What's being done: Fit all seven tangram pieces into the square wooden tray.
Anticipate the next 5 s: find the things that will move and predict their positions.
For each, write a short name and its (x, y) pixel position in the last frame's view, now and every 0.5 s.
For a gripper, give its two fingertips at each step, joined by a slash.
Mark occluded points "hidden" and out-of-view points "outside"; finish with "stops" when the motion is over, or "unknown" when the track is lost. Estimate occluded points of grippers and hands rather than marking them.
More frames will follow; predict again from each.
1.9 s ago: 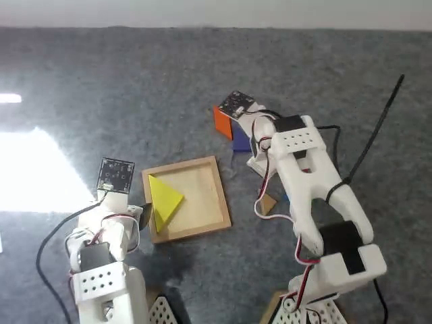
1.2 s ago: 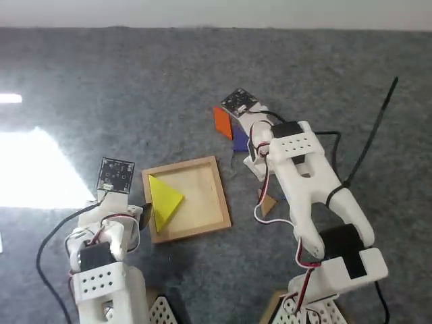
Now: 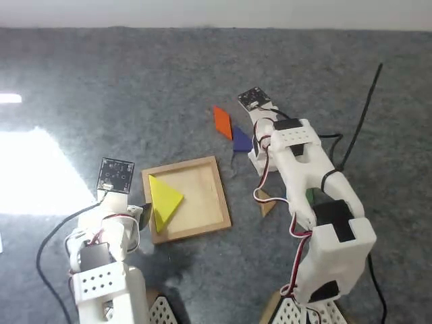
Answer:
large red triangle: hidden hidden (282, 161) (282, 161) (281, 163) (280, 164) hidden (277, 163) (276, 163) (274, 164) (269, 167)
right gripper: (267, 171)/(287, 155) (265, 171)/(286, 155) (266, 168)/(287, 155) (269, 166)/(290, 154) (266, 167)/(286, 155) (261, 169)/(279, 155) (263, 176)/(281, 161) (262, 173)/(280, 160) (261, 170)/(279, 159) (260, 166)/(279, 158) (254, 165)/(274, 158)

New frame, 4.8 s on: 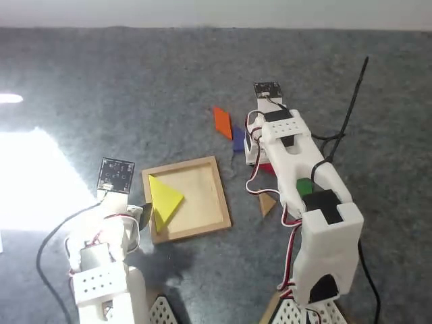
large red triangle: (273, 165) (261, 170) (252, 172) (250, 164) (249, 155) (244, 151) (224, 164) (203, 178) (195, 183) stops
purple triangle: (242, 142) (234, 143) (227, 144) (227, 144) (227, 144) (227, 144) (226, 143) stops
small blue triangle: hidden hidden (290, 198) (293, 196) (297, 194) (300, 192) (300, 192) (300, 192) hidden hidden hidden
left gripper: (123, 208)/(152, 204) (123, 208)/(152, 204) (122, 208)/(150, 204) (115, 207)/(142, 203) (108, 206)/(134, 201) (100, 208)/(123, 203) (86, 221)/(106, 216) (72, 234)/(89, 228) (67, 237)/(85, 232) (68, 233)/(89, 229) (69, 229)/(92, 225)
right gripper: (260, 163)/(279, 157) (246, 167)/(266, 159) (235, 168)/(256, 159) (237, 162)/(256, 152) (240, 156)/(255, 144) (238, 154)/(250, 141) (218, 169)/(227, 154) (198, 184)/(204, 166) (204, 181)/(210, 163) (228, 165)/(237, 149) (251, 148)/(263, 135)

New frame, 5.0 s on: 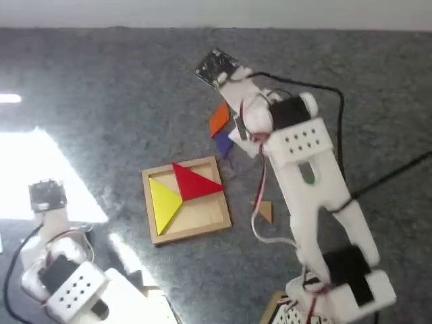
large red triangle: (195, 183) (195, 184) (194, 185) (191, 182) (186, 179) (186, 178) (185, 178) (183, 178) (186, 177) stops
left gripper: (69, 229)/(92, 225) (42, 208)/(62, 206) (16, 186)/(32, 186) (15, 168)/(30, 166) (27, 154)/(44, 149) (18, 153)/(34, 148) (12, 154)/(27, 148) (12, 154)/(27, 148) (12, 153)/(27, 148) (10, 154)/(25, 148) (8, 155)/(23, 149)
right gripper: (251, 148)/(263, 135) (238, 174)/(249, 163) (225, 200)/(234, 190) (217, 198)/(225, 189) (212, 179)/(219, 171) (216, 187)/(223, 179) (215, 188)/(221, 180) (210, 184)/(216, 176) (207, 148)/(223, 136) (217, 135)/(235, 125) (231, 132)/(249, 124)

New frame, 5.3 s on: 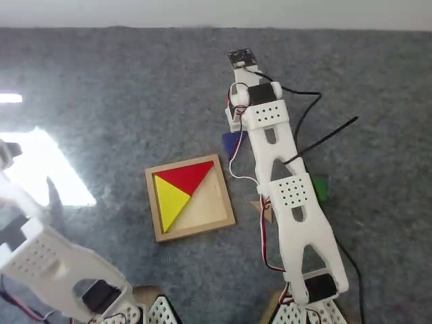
orange parallelogram: hidden hidden hidden hidden (265, 111) (265, 113) (265, 113) hidden hidden (262, 126) (262, 131)
left gripper: (7, 155)/(22, 149) (5, 156)/(19, 150) (3, 157)/(17, 150) (3, 157)/(17, 150) (3, 157)/(17, 150) (4, 158)/(18, 152) (4, 160)/(18, 154) (2, 160)/(15, 153) stops
right gripper: (239, 130)/(257, 124) (234, 129)/(251, 121) (233, 128)/(250, 119) (252, 128)/(267, 121) (271, 128)/(283, 123) (277, 133)/(288, 126) (265, 124)/(278, 116) (256, 133)/(271, 124) (263, 145)/(275, 137) (269, 157)/(280, 151) (254, 135)/(270, 130)

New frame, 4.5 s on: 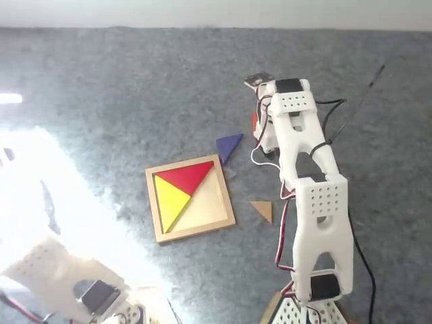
orange parallelogram: (262, 126) (262, 131) (262, 135) (259, 135) (249, 138) (235, 142) (243, 142) (242, 142) hidden hidden hidden
purple triangle: (228, 146) (228, 146) (228, 146) (228, 146) (221, 145) (209, 144) stops
right gripper: (269, 157)/(280, 151) (254, 135)/(270, 130) (250, 126)/(267, 124) (248, 133)/(266, 130) (239, 142)/(256, 136) (227, 151)/(243, 142) (255, 166)/(267, 157) (242, 137)/(258, 127) (232, 144)/(247, 134) (224, 151)/(238, 140) (225, 153)/(240, 141)

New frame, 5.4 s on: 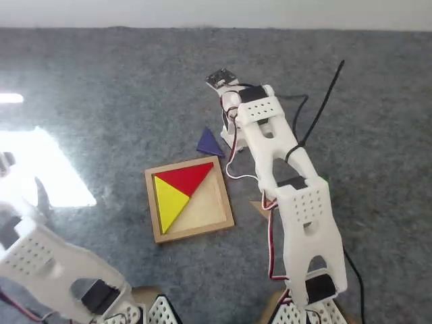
orange parallelogram: hidden hidden (253, 144) (254, 143) (254, 142) (249, 141) (241, 139) (221, 176) (213, 187) (209, 190) (206, 191)
right gripper: (241, 150)/(256, 138) (242, 150)/(257, 138) (243, 149)/(258, 137) (245, 147)/(260, 136) (247, 147)/(261, 136) (241, 144)/(255, 134) (232, 138)/(246, 129) (211, 175)/(228, 169) (203, 186)/(221, 182) (199, 188)/(217, 185) (196, 189)/(215, 186)

